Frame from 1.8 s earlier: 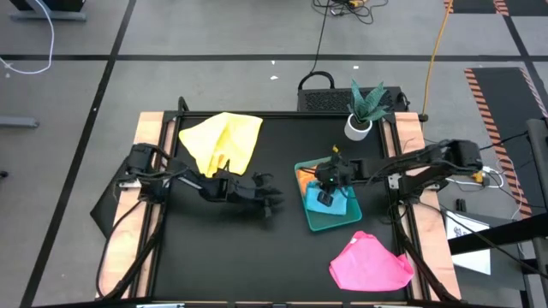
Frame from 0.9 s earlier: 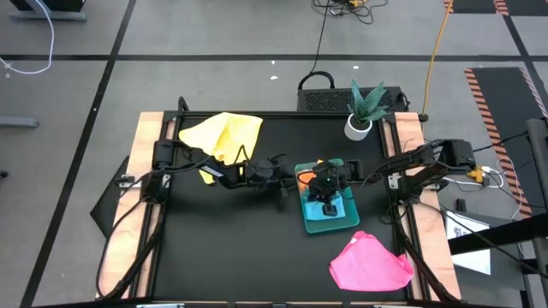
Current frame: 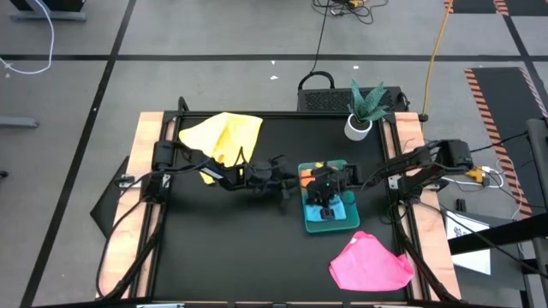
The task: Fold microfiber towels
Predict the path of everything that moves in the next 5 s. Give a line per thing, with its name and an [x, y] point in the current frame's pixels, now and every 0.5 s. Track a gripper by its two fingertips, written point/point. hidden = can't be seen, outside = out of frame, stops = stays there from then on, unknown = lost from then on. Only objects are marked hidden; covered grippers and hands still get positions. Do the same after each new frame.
right gripper: [306, 204]/[306, 199] [311, 194]/[311, 190] [333, 213]/[331, 206] [325, 197]/[324, 190] [318, 182]/[316, 179] [318, 183]/[317, 179] [318, 183]/[318, 179] [315, 187]/[315, 184] [310, 197]/[310, 193] stops

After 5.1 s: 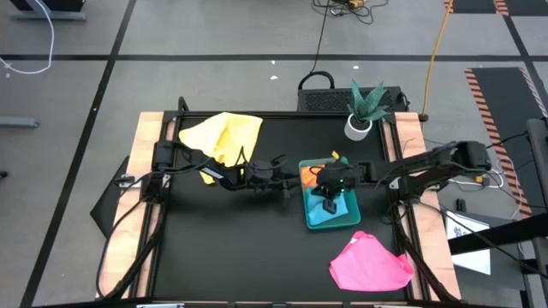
right gripper: [311, 194]/[311, 191] [312, 196]/[311, 192] [313, 198]/[312, 193] [313, 200]/[313, 194] [317, 222]/[314, 207] [319, 198]/[319, 194] [320, 186]/[319, 181] [321, 186]/[321, 181] [321, 184]/[323, 179] [312, 191]/[312, 187] [313, 189]/[314, 186]

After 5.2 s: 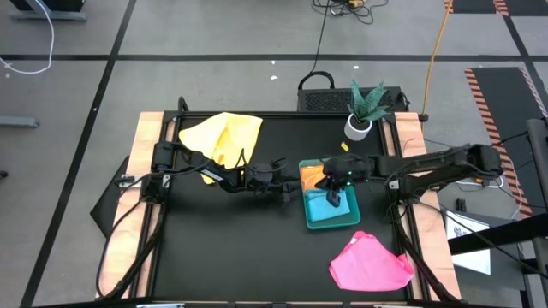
pink towel: [369, 265] [369, 265] [369, 265] [369, 265] [369, 265] [369, 265] [369, 265] [368, 267] [329, 262] [295, 246] [281, 228]
left gripper: [302, 187]/[301, 180] [302, 187]/[301, 180] [302, 187]/[301, 180] [296, 194]/[294, 186] [279, 210]/[278, 201] [263, 226]/[262, 216] [253, 232]/[255, 222] [250, 233]/[254, 224] [248, 230]/[252, 221] [246, 227]/[248, 217] [246, 225]/[244, 214]
right gripper: [314, 187]/[315, 184] [317, 186]/[318, 183] [319, 185]/[320, 181] [323, 195]/[323, 190] [326, 222]/[326, 215] [330, 249]/[328, 240] [348, 252]/[349, 243] [355, 256]/[357, 249] [327, 243]/[329, 239] [300, 237]/[301, 231] [283, 243]/[286, 234]

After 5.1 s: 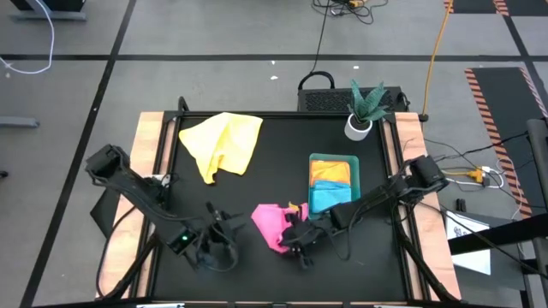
teal plastic basket: [334, 188] [334, 188] [334, 188] [334, 188] [348, 181] [352, 180] stops
blue towel: [331, 197] [331, 197] [331, 197] [331, 197] [345, 189] [349, 189] stops
orange towel: [330, 173] [330, 173] [330, 173] [330, 173] [344, 166] [347, 165] stops
pink towel: [278, 224] [283, 240] [283, 250] [259, 238] [259, 238] [254, 222] [250, 213] [250, 213] [250, 213] [250, 213] [253, 222]
left gripper: [246, 224]/[243, 214] [268, 248]/[270, 238] [280, 254]/[282, 246] [244, 235]/[243, 225] [246, 232]/[247, 228] [233, 221]/[233, 215] [228, 218]/[227, 209] [244, 233]/[245, 223] [258, 241]/[260, 230] [263, 238]/[265, 228] [262, 241]/[264, 234]
right gripper: [279, 245]/[283, 234] [296, 261]/[298, 244] [305, 270]/[308, 248] [300, 249]/[298, 238] [302, 222]/[302, 210] [294, 232]/[294, 219] [284, 220]/[283, 207] [279, 212]/[279, 198] [281, 218]/[282, 208] [289, 229]/[290, 227] [292, 237]/[292, 233]

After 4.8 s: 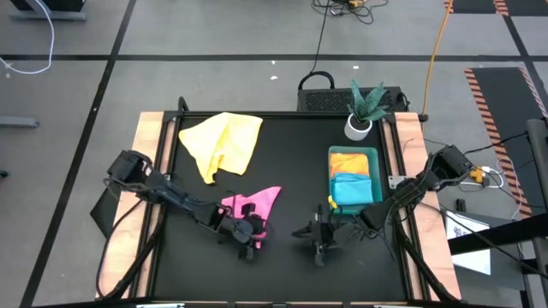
pink towel: [250, 213] [258, 235] [265, 256] [267, 268] [265, 261] [265, 252] [265, 252] [268, 243] [270, 239] [270, 239] [269, 227]
left gripper: [264, 239]/[266, 230] [259, 246]/[261, 239] [254, 253]/[255, 249] [250, 248]/[251, 246] [250, 239]/[250, 236] [247, 233]/[248, 230] [239, 234]/[240, 232] [246, 217]/[248, 213] [249, 208]/[251, 204] [251, 209]/[254, 204] [245, 201]/[248, 196]
right gripper: [292, 235]/[293, 233] [291, 239]/[292, 234] [291, 244]/[291, 236] [291, 256]/[288, 245] [292, 263]/[289, 254] [294, 252]/[295, 249] [301, 237]/[302, 234] [303, 231]/[304, 227] [304, 228]/[305, 225] [304, 228]/[305, 225] [304, 211]/[305, 208]

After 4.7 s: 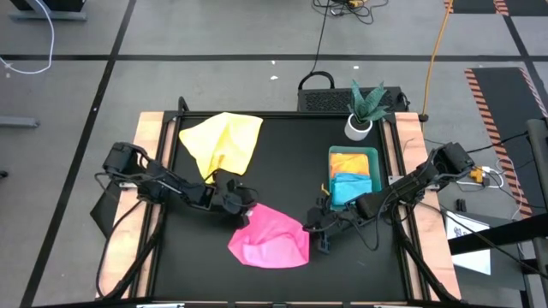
pink towel: [270, 239] [269, 219] [263, 208] stops
left gripper: [253, 210]/[256, 204] [240, 195]/[243, 191] [232, 186]/[234, 183] [230, 190]/[233, 183] [234, 202]/[237, 192] [237, 210]/[241, 198] [236, 209]/[239, 198] [233, 209]/[237, 199] [230, 209]/[233, 200] [230, 214]/[233, 205] [230, 218]/[234, 210]
right gripper: [304, 228]/[305, 225] [304, 200]/[305, 196] [302, 196]/[303, 185] [288, 216]/[289, 209] [293, 225]/[293, 217] [291, 217]/[291, 207] [282, 205]/[282, 196] [288, 216]/[289, 210] [295, 227]/[296, 223] stops

